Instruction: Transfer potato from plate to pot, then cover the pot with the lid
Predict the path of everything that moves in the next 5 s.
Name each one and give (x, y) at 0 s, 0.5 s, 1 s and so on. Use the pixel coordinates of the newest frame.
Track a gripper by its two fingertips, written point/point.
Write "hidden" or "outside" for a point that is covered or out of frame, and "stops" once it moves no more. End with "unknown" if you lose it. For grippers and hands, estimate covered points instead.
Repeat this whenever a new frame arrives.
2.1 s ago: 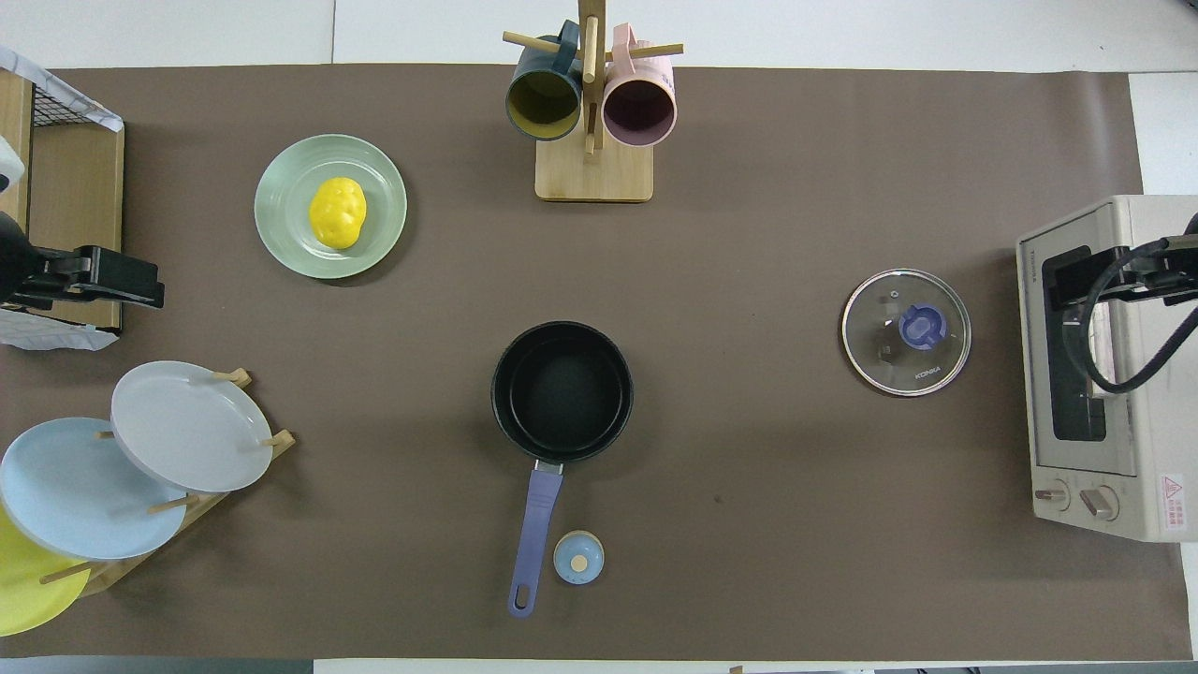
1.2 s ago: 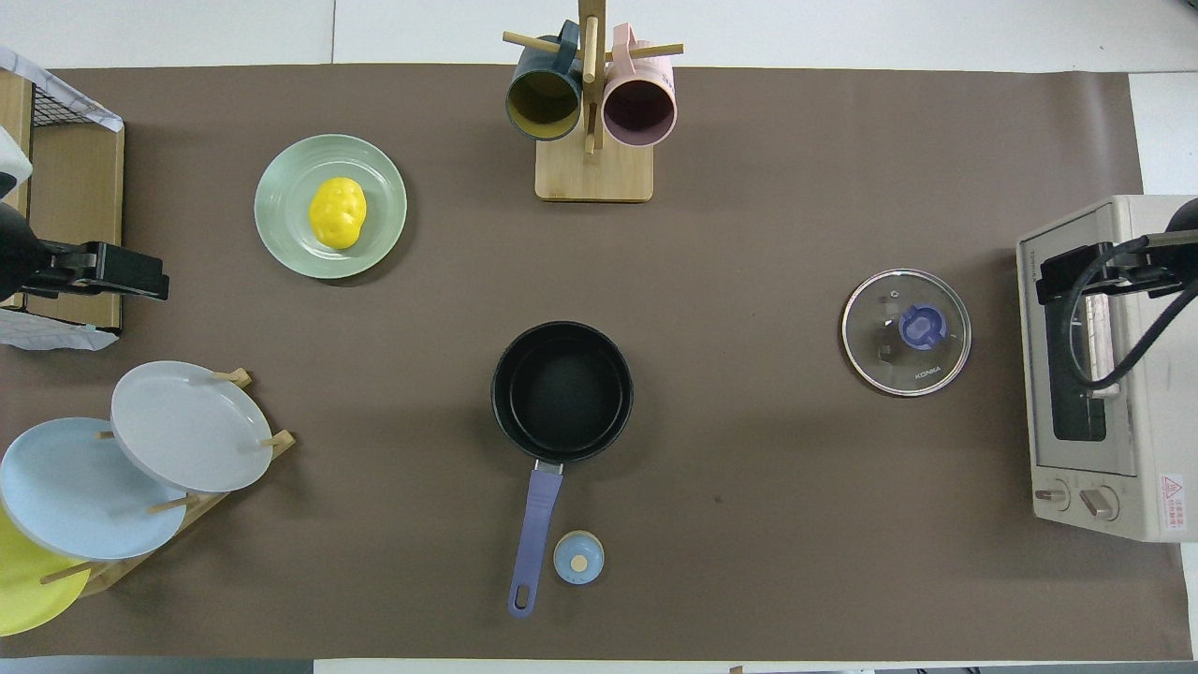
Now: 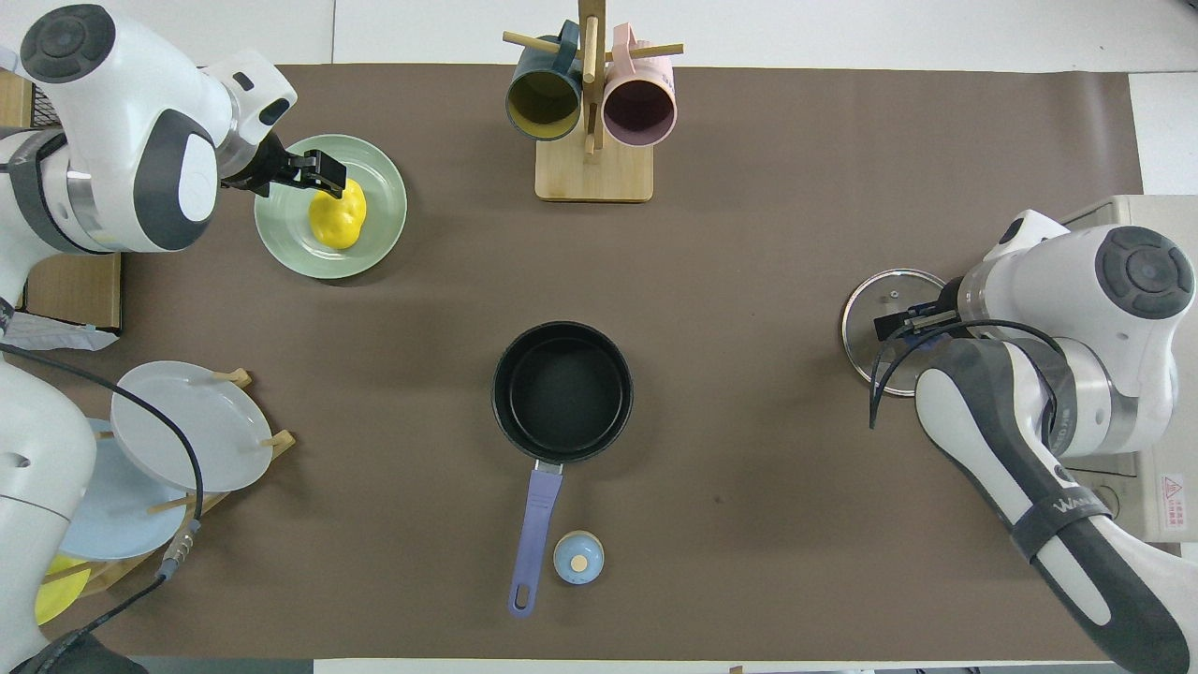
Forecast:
yellow potato: (337, 212) (337, 212) (334, 214) (324, 214) (350, 241) (490, 362) (543, 399) (557, 406) (564, 408) hidden hidden
glass lid with blue knob: (906, 331) (906, 331) (906, 331) (906, 331) (906, 332) (904, 333) (903, 329) (882, 320) (856, 310) stops
robot's left gripper: (334, 188)/(267, 187) (356, 194)/(291, 190) (361, 206)/(300, 200) (349, 203)/(305, 199) (366, 208)/(310, 212) (513, 336)/(457, 343) (567, 382)/(516, 389) (570, 373)/(521, 378) (583, 389)/(536, 390) (593, 400)/(546, 399) (598, 398)/(534, 395)
robot's right gripper: (951, 312)/(883, 327) (958, 317)/(891, 331) (955, 316)/(890, 330) (939, 320)/(877, 335) (943, 320)/(881, 336) (935, 321)/(887, 334) (936, 320)/(891, 332) (898, 298)/(853, 315) (881, 292)/(835, 309) stops

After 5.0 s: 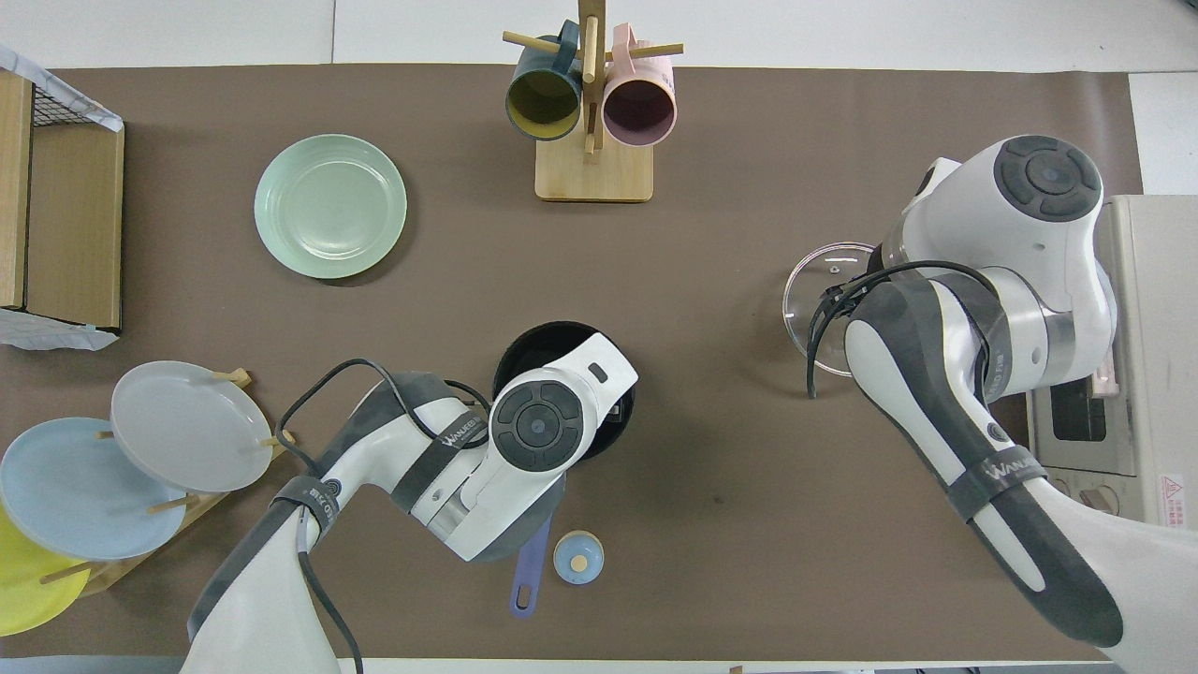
glass lid with blue knob: (852, 309) (848, 310) (719, 341) (622, 376) (565, 391) stops
robot's left gripper: (598, 399)/(535, 396) (561, 354)/(489, 352) (360, 275)/(269, 284) (163, 304)/(67, 307) (149, 312)/(50, 311) (124, 301)/(21, 301) (110, 300)/(7, 304) (113, 298)/(11, 302) (117, 297)/(15, 301) (137, 297)/(35, 299) (140, 298)/(38, 298)
robot's right gripper: (880, 293)/(834, 309) (880, 293)/(834, 309) (775, 316)/(724, 324) (646, 370)/(592, 370) (595, 392)/(542, 393) (591, 394)/(539, 395) (591, 393)/(539, 396) (581, 391)/(530, 393) (573, 392)/(538, 395) (569, 392)/(534, 397) (576, 383)/(541, 389)

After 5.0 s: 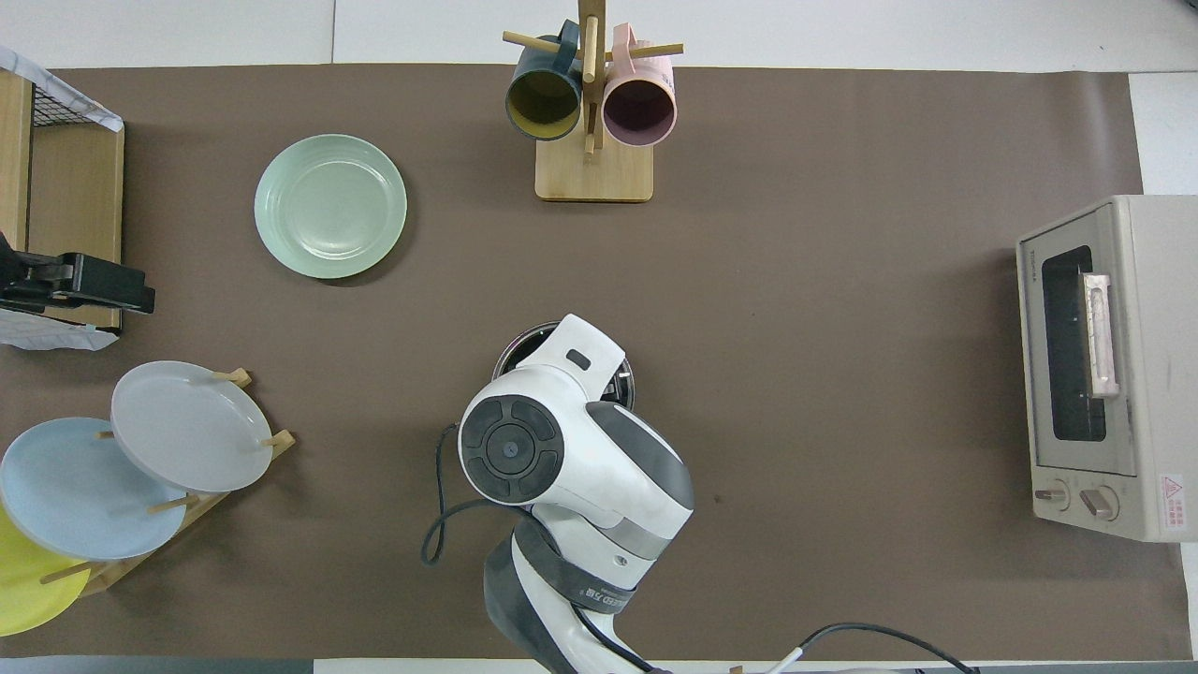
robot's right gripper: (575, 384)/(540, 389) (576, 380)/(542, 385) (589, 370)/(538, 377) (584, 366)/(552, 368) (586, 365)/(553, 366) (579, 370)/(547, 371) (579, 371)/(546, 373) (579, 372)/(546, 374) (575, 378)/(542, 380) stops

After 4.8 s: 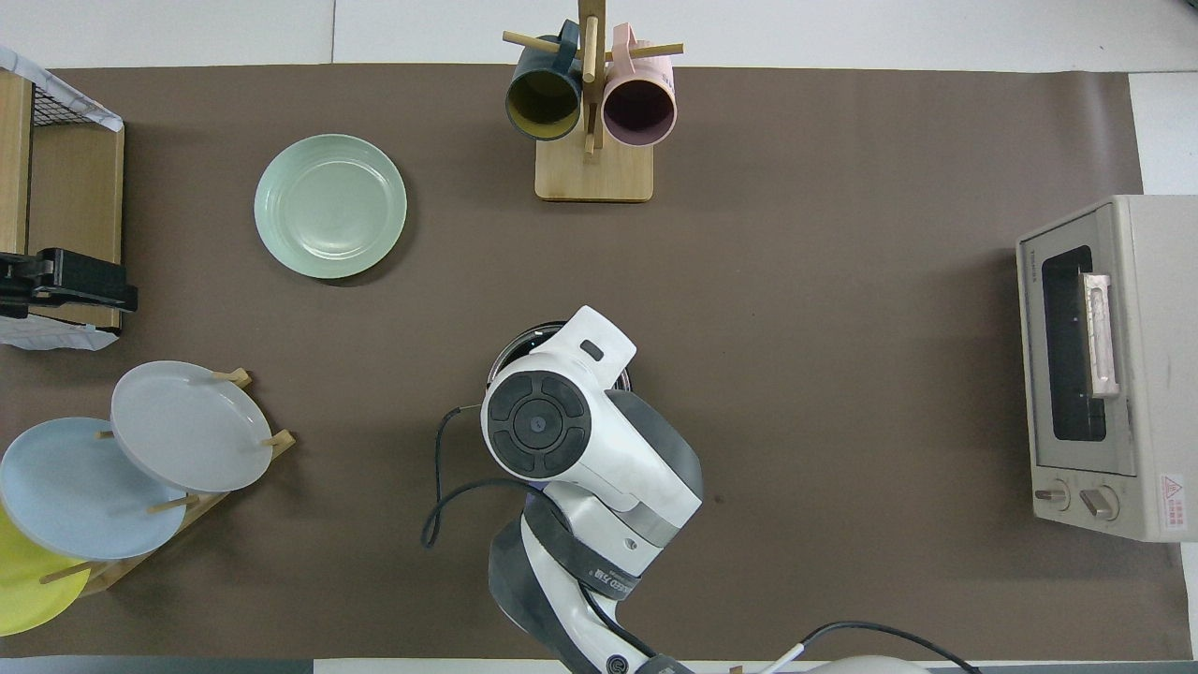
robot's right gripper: (570, 383)/(537, 386) (573, 381)/(540, 384) (574, 379)/(541, 383) (578, 379)/(539, 385) (595, 370)/(523, 381) (622, 320)/(543, 324) (805, 262)/(715, 267) (1040, 280)/(929, 283) (1092, 310)/(982, 313) (1116, 325)/(1008, 329) (1125, 323)/(1018, 325)

